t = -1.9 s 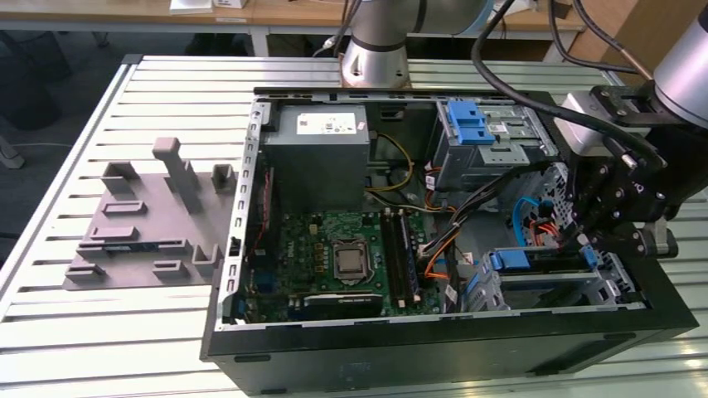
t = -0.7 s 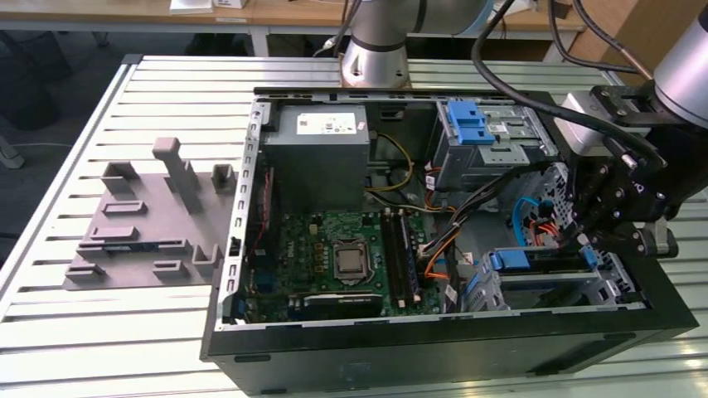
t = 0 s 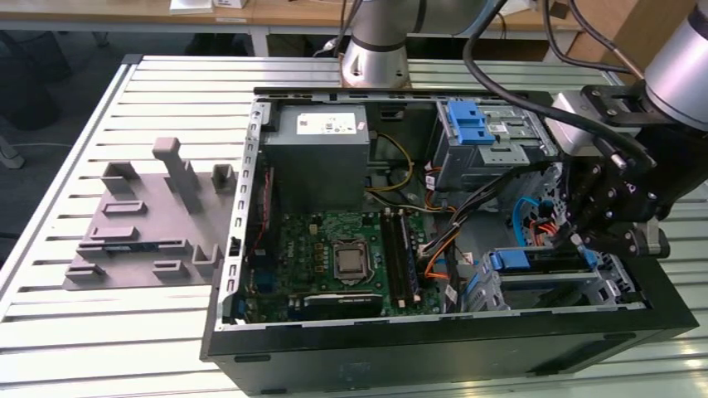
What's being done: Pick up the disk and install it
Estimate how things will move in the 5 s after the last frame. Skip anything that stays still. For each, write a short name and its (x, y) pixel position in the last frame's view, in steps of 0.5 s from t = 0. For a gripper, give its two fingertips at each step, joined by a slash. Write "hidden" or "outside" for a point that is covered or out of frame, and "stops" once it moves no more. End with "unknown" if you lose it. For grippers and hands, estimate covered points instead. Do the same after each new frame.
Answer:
gripper: (566, 242)/(566, 242) (564, 242)/(564, 243) (562, 241)/(562, 242) (562, 235)/(562, 235) (556, 233)/(556, 234) (554, 229)/(554, 230) (555, 223)/(555, 224) (558, 213)/(558, 214) (552, 202)/(553, 202) (550, 198)/(550, 198) (547, 198)/(550, 203)

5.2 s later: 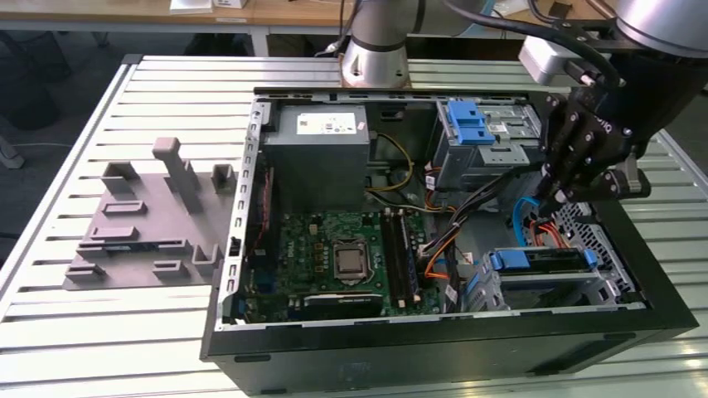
gripper: (546, 199)/(550, 204) (543, 197)/(549, 208) (541, 200)/(547, 211) (540, 202)/(545, 212) (538, 200)/(540, 204) (537, 199)/(539, 204) (538, 208)/(540, 212) (536, 211)/(539, 216) (539, 220)/(541, 225) (540, 225)/(542, 229) (541, 230)/(544, 235)

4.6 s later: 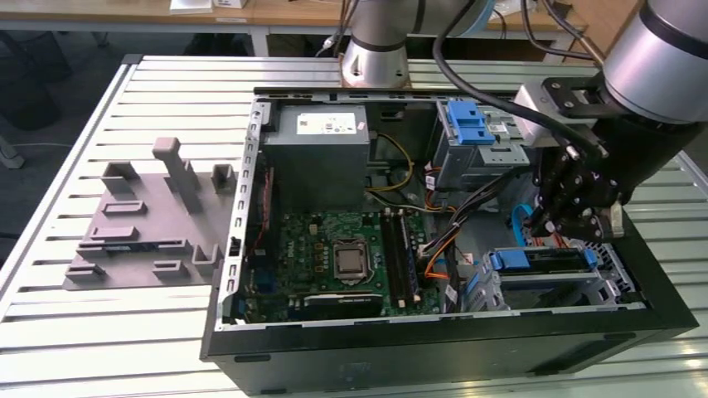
gripper: (540, 225)/(542, 230) (542, 231)/(544, 236) (544, 237)/(546, 242) (545, 241)/(548, 246) stops

